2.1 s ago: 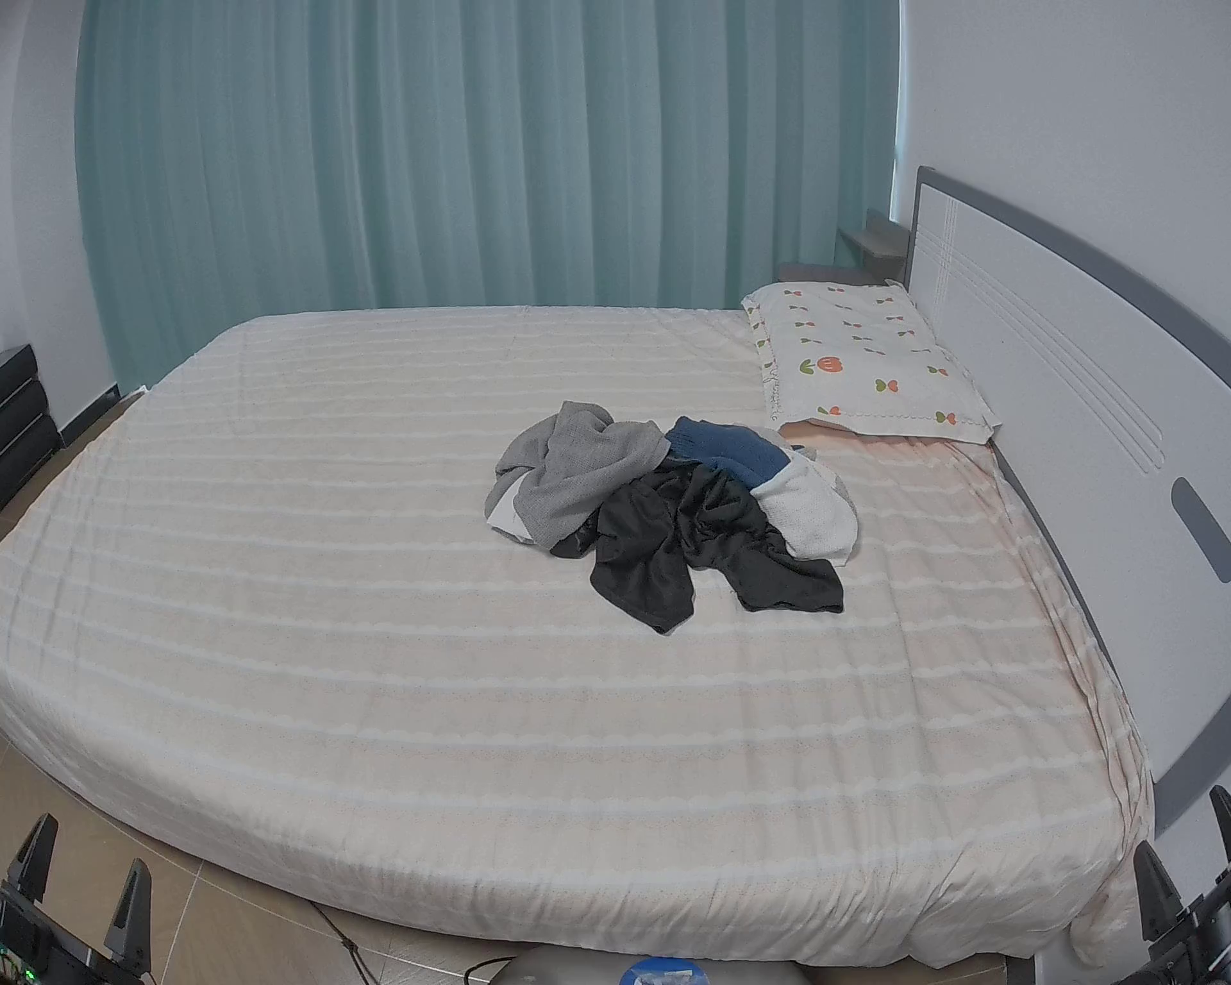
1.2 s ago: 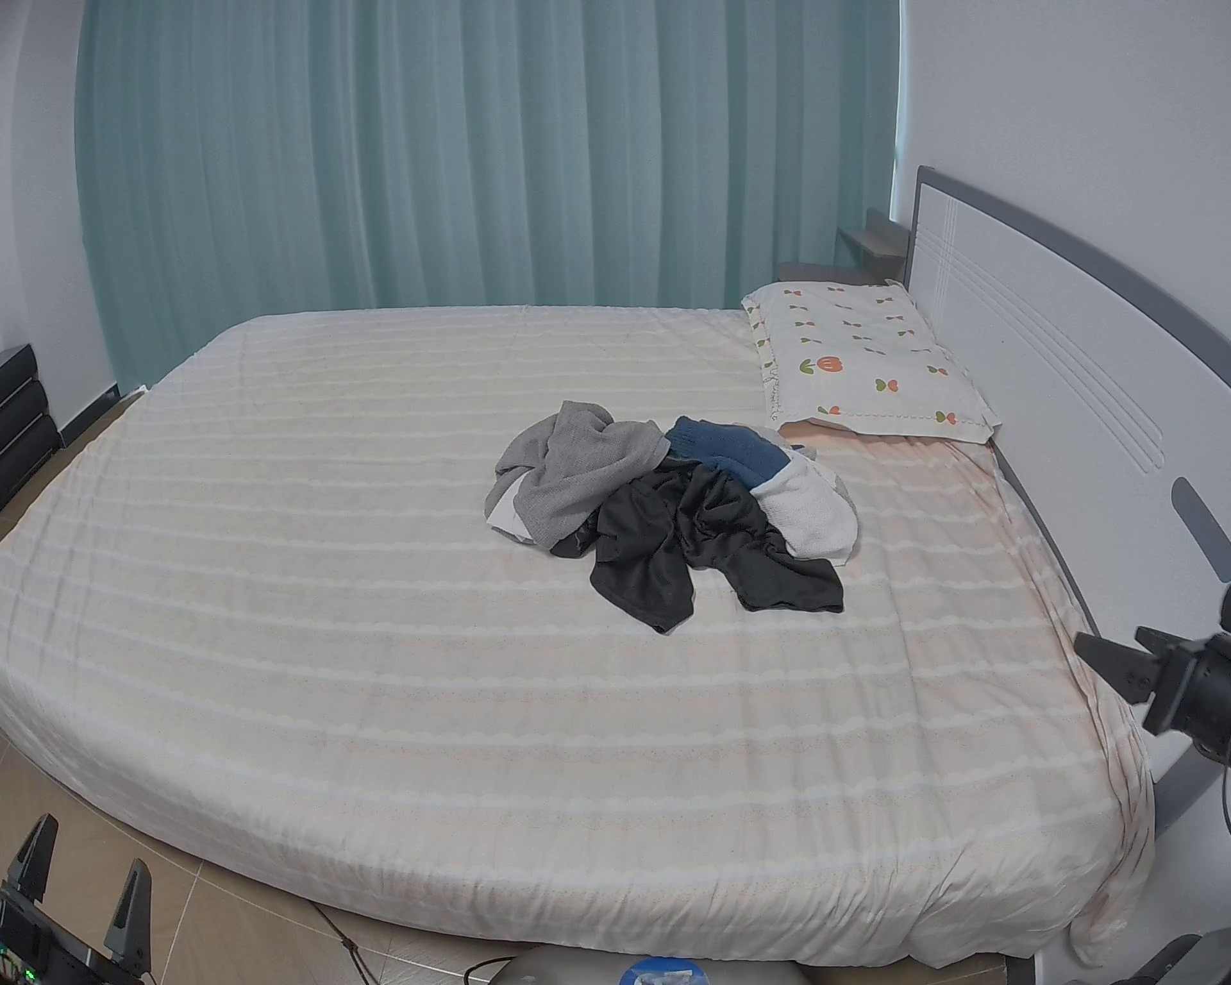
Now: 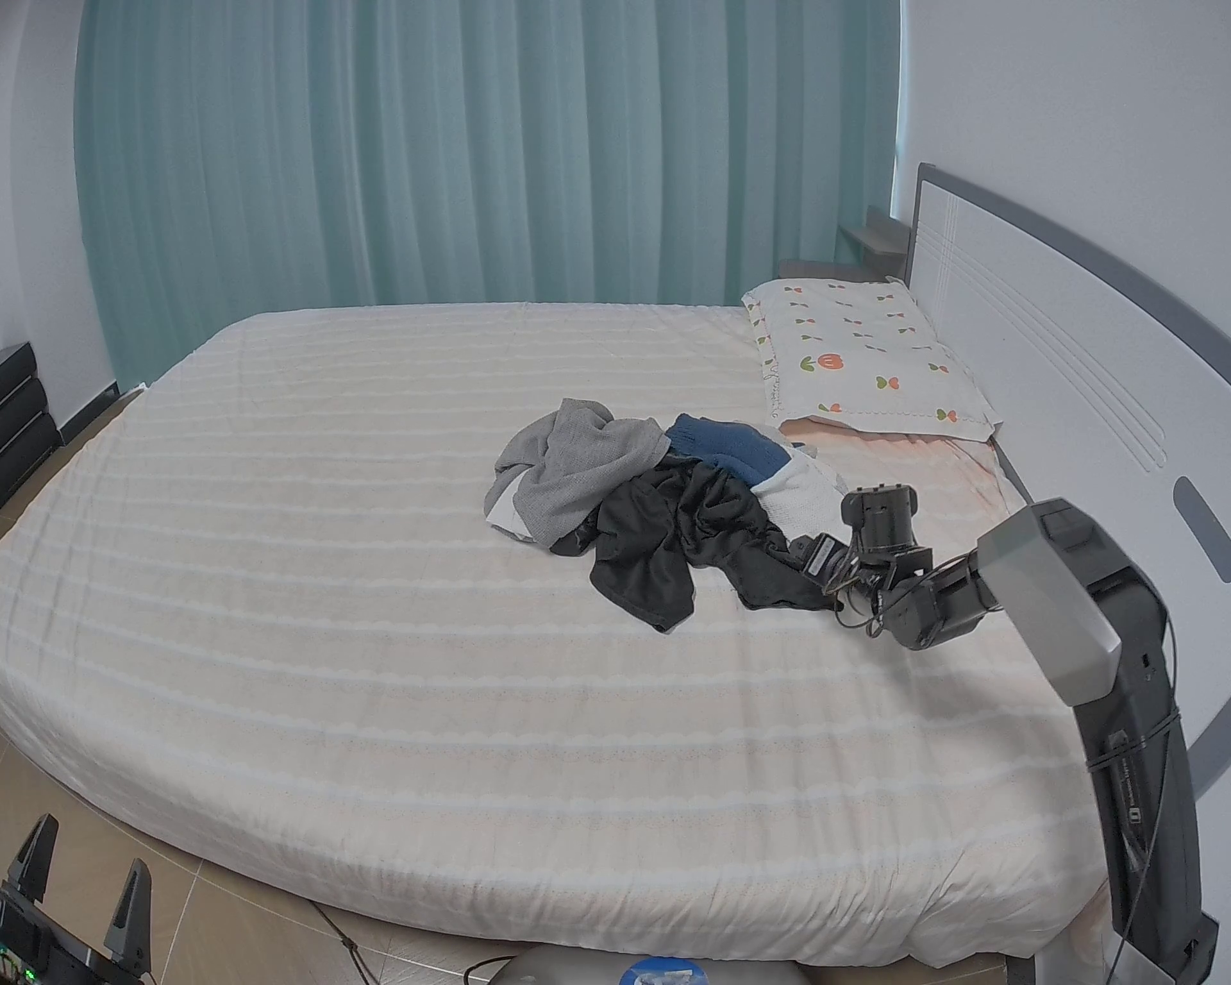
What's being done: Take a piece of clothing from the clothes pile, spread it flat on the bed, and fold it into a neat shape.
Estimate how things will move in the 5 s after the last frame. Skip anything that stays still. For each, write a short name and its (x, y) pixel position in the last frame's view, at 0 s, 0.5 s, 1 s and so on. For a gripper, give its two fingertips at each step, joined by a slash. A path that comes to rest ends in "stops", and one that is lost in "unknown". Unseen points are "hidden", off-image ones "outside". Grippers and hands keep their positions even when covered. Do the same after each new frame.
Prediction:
black T-shirt: (698, 543) (698, 543) (698, 543) (704, 548) (735, 577) (773, 590) (787, 602) (794, 609) (800, 616) (834, 580) (846, 578)
robot's left gripper: (56, 820)/(142, 864) (56, 820)/(142, 863) (56, 820)/(142, 863) (56, 820)/(142, 864) outside/(58, 782) (100, 615)/(189, 650) (374, 646)/(488, 678) (553, 652)/(667, 676) (600, 663)/(709, 683) (581, 618)/(683, 617) (557, 609)/(643, 597)
robot's right gripper: (796, 545)/(855, 582) (793, 565)/(847, 602) (820, 587)/(823, 589) (832, 619)/(835, 621) (883, 584)/(885, 587) (919, 468)/(920, 472) (909, 445)/(910, 449) (934, 470)/(935, 475) (944, 427)/(944, 433) (992, 309)/(989, 317) (1054, 220)/(1052, 227)

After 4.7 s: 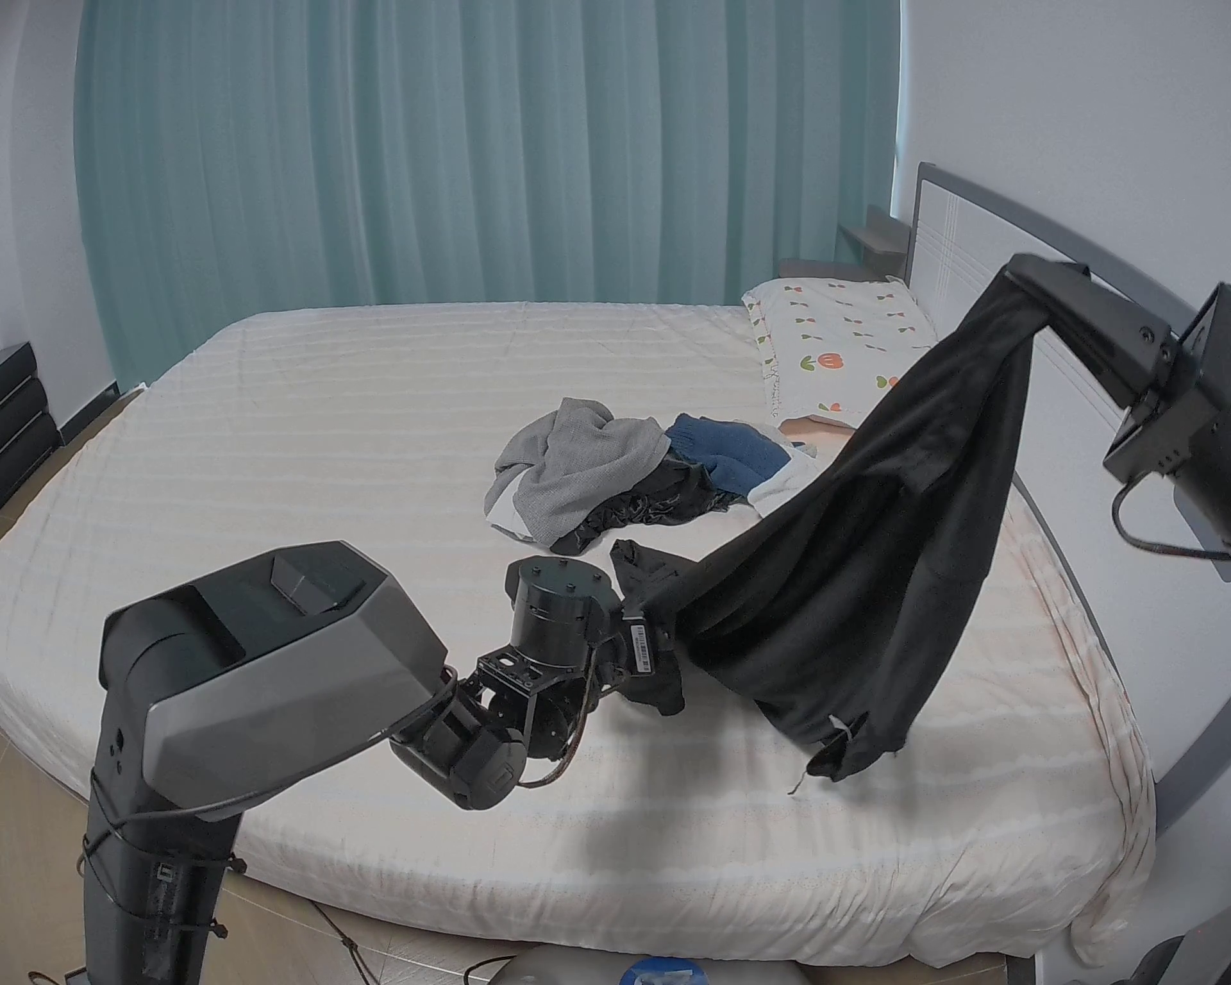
black T-shirt: (850, 564) (843, 591) (833, 616) (738, 561) (693, 627) (678, 660) (669, 676) (670, 668) (672, 656) (673, 642) (658, 626)
robot's left gripper: (562, 609)/(657, 602) (586, 615)/(607, 611) (571, 569)/(579, 566) (475, 405)/(482, 399) (436, 550)/(443, 545) (425, 624)/(431, 620) (432, 638)/(438, 633) (424, 622)/(430, 617) (417, 615)/(423, 610) (395, 592)/(400, 587) (377, 536)/(382, 530)
robot's right gripper: (1039, 228)/(1037, 235) (1036, 257)/(1035, 264) (990, 315)/(991, 321) (1011, 215)/(1013, 221) (968, 378)/(970, 382) (932, 468)/(935, 472) (934, 479)/(936, 483) (933, 486)/(936, 490) (937, 480)/(940, 484) (949, 432)/(951, 436) (956, 419)/(958, 423)

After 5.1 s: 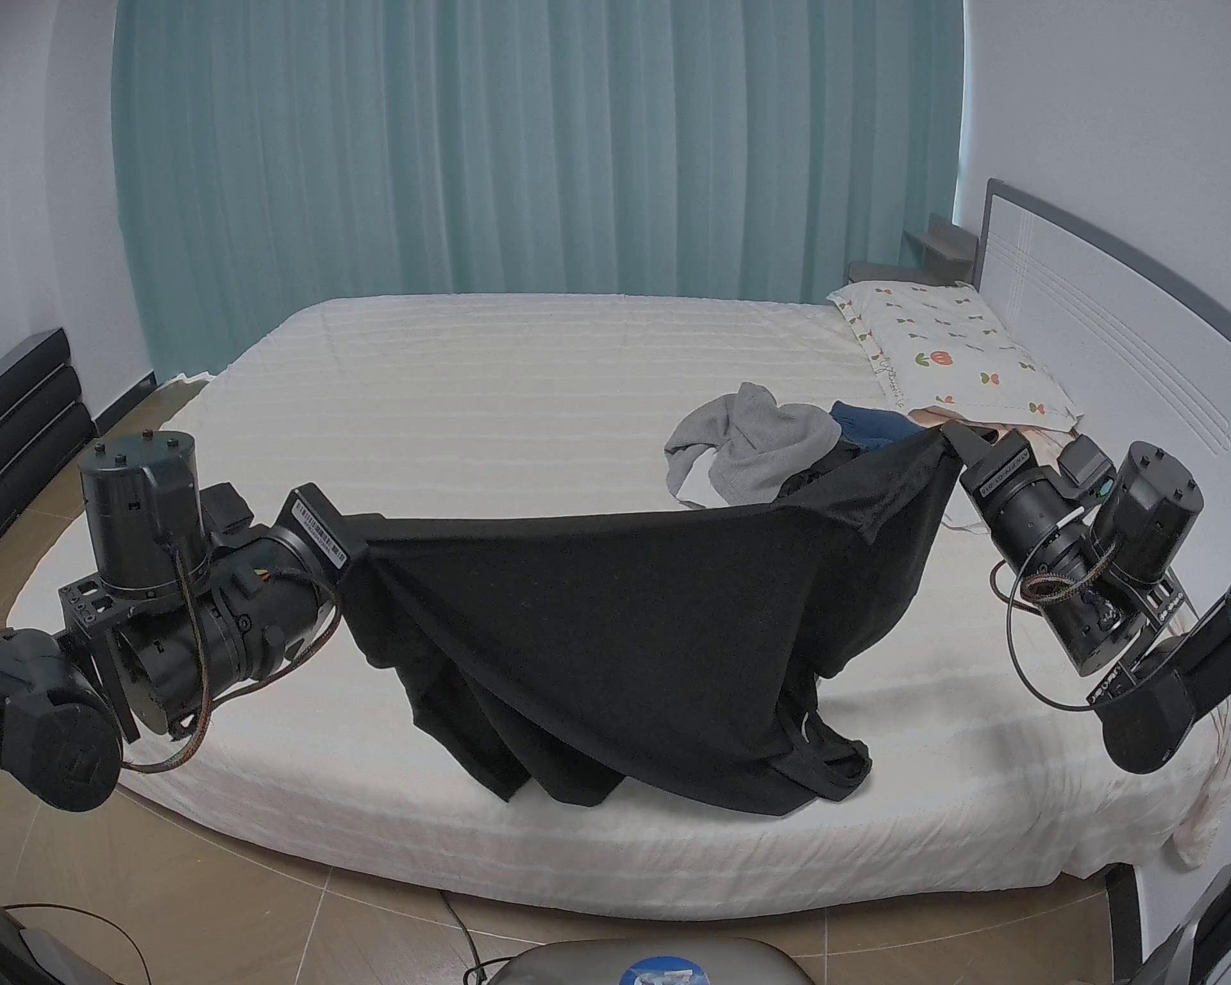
black T-shirt: (656, 623) (658, 606) (673, 625) (678, 572) (683, 518) (672, 515) (668, 563) (667, 625) (656, 677) (648, 708) (648, 716)
robot's left gripper: (376, 524)/(380, 518) (395, 493)/(399, 487) (409, 521)/(413, 515) (415, 558)/(420, 552) (374, 457)/(379, 450) (374, 401)/(379, 394) (421, 440)/(425, 434) (451, 513)/(456, 509) (439, 609)/(489, 554) (404, 659)/(461, 602) (385, 685)/(447, 629)
robot's right gripper: (956, 419)/(958, 423) (963, 404)/(965, 408) (961, 415)/(963, 419) (972, 405)/(974, 409) (1057, 254)/(1058, 260) (972, 200)/(975, 205) (902, 263)/(905, 267) (843, 342)/(847, 345) (799, 434)/(855, 477) (827, 552)/(886, 590) (836, 608)/(894, 644)

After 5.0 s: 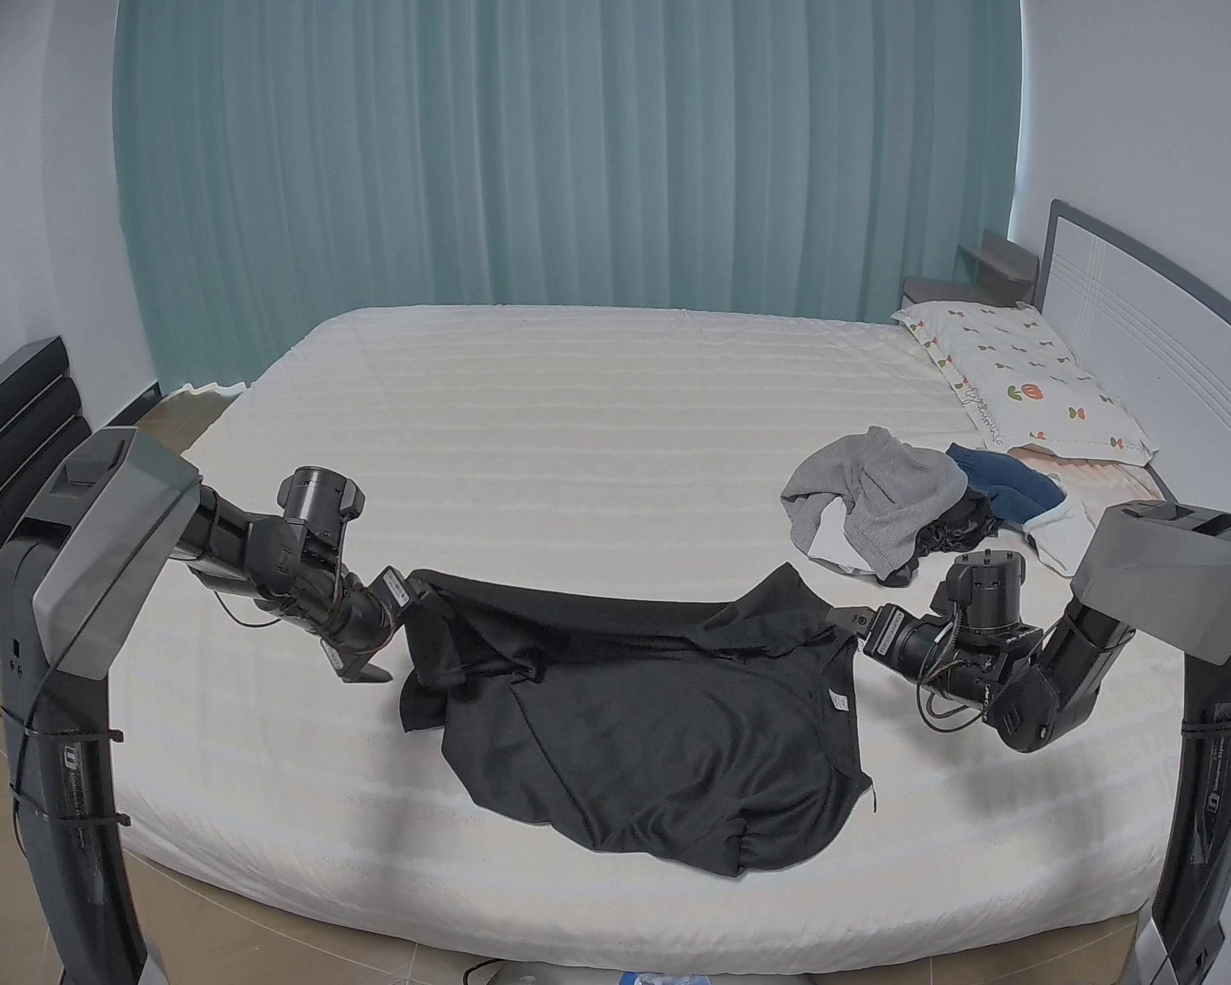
black T-shirt: (648, 716) (652, 727) (652, 727) (650, 702) (650, 688) stops
robot's left gripper: (385, 685)/(447, 629) (360, 723)/(437, 685) (364, 742)/(435, 696) (361, 769)/(423, 711) stops
robot's right gripper: (836, 608)/(894, 644) (823, 644)/(882, 676) (815, 667)/(872, 703) (799, 727)/(863, 757) (740, 704)/(809, 733) (708, 727)/(781, 752) (733, 721)/(805, 747) (791, 724)/(859, 754) (818, 767)/(823, 768) (864, 737)/(867, 738) (792, 730)/(858, 758)

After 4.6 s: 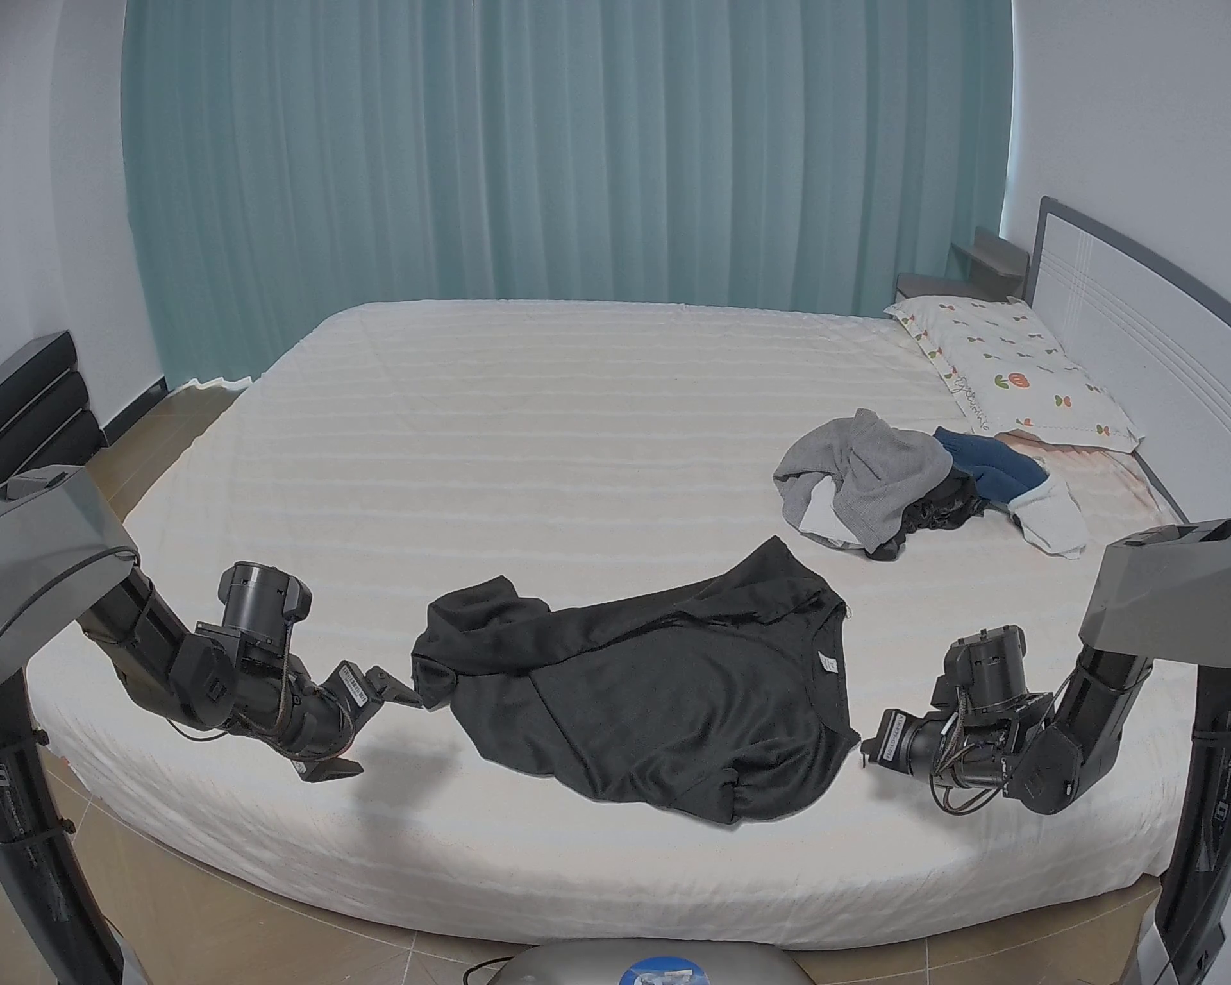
black T-shirt: (650, 685) (655, 680) (659, 676) (671, 668) (675, 666) (673, 666) (656, 652) (644, 648) stops
robot's left gripper: (362, 768)/(419, 705) (362, 768)/(419, 705) (362, 769)/(419, 705) (369, 730)/(420, 658) (408, 691)/(462, 625) (442, 671)/(463, 652) (446, 570)/(449, 567) (423, 491)/(425, 488) (408, 564)/(444, 504) (390, 631)/(434, 568) (379, 678)/(423, 611)
robot's right gripper: (865, 738)/(872, 741) (783, 729)/(849, 756) (839, 741)/(843, 743) (901, 701)/(905, 703) (916, 673)/(918, 675) (887, 668)/(929, 703) (881, 681)/(925, 718) (866, 687)/(910, 726) (834, 714)/(884, 747) (775, 739)/(836, 763) (722, 743)/(790, 764)

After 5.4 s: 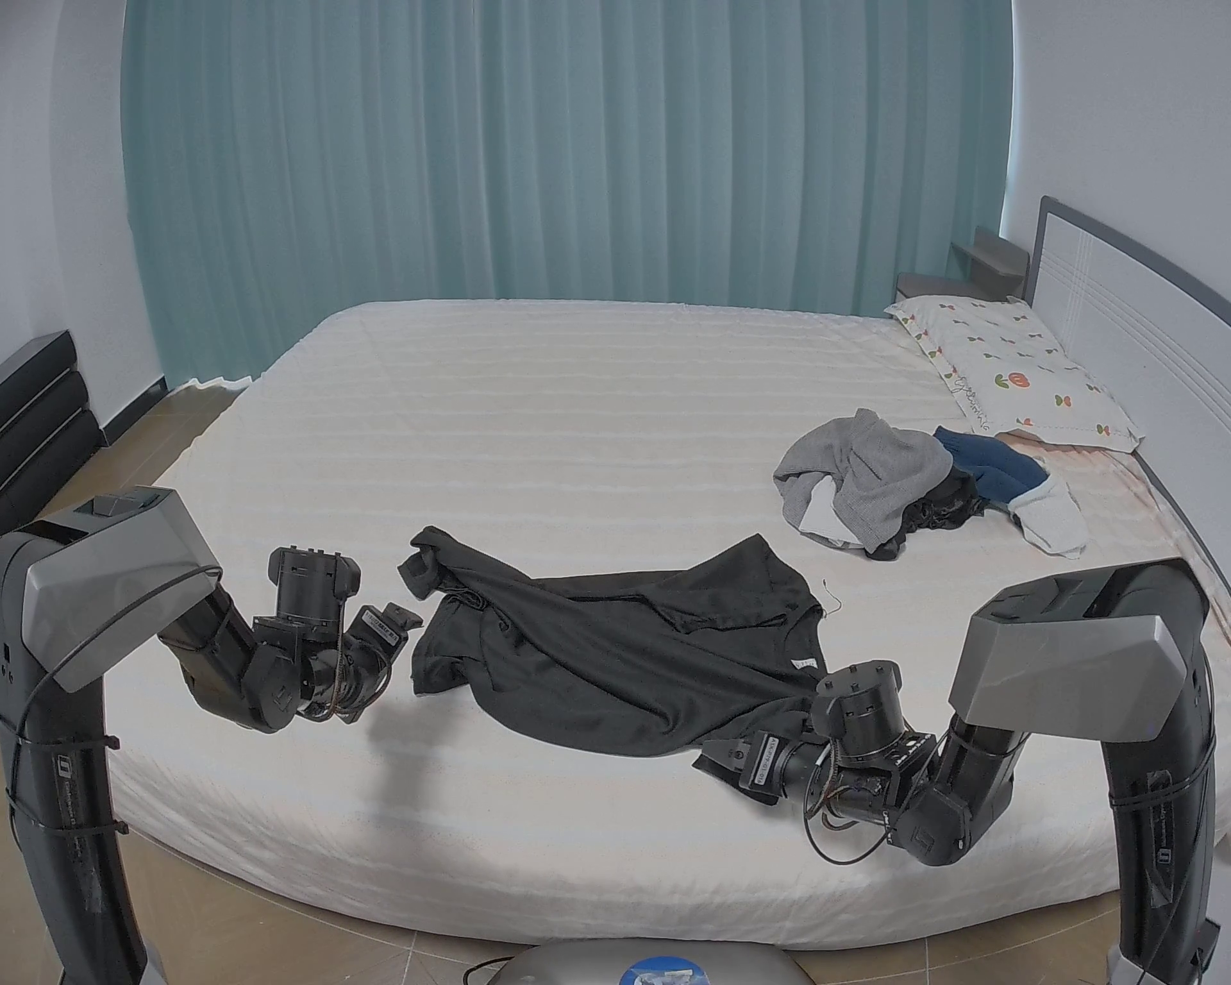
black T-shirt: (644, 658) (656, 666) (670, 667) (675, 669) (667, 676) (638, 696) (625, 709) (617, 721) (609, 733) (601, 729) (592, 721)
robot's left gripper: (375, 693)/(419, 626) (383, 718)/(435, 656) (410, 717)/(473, 666) (443, 701)/(498, 667) (446, 717)/(451, 715) (335, 769)/(340, 767) (289, 822)/(294, 821) (290, 839)/(295, 838) (293, 828)/(298, 826) (290, 819)/(295, 818) (273, 801)/(277, 799)
robot's right gripper: (716, 737)/(768, 754) (820, 769)/(823, 770) (886, 748)/(890, 749) (883, 752)/(886, 753) (883, 751)/(887, 752) (871, 771)/(874, 771) (842, 850)/(845, 849) (828, 812)/(886, 815) (834, 738)/(893, 754) (856, 697)/(859, 698) (822, 654)/(830, 657)

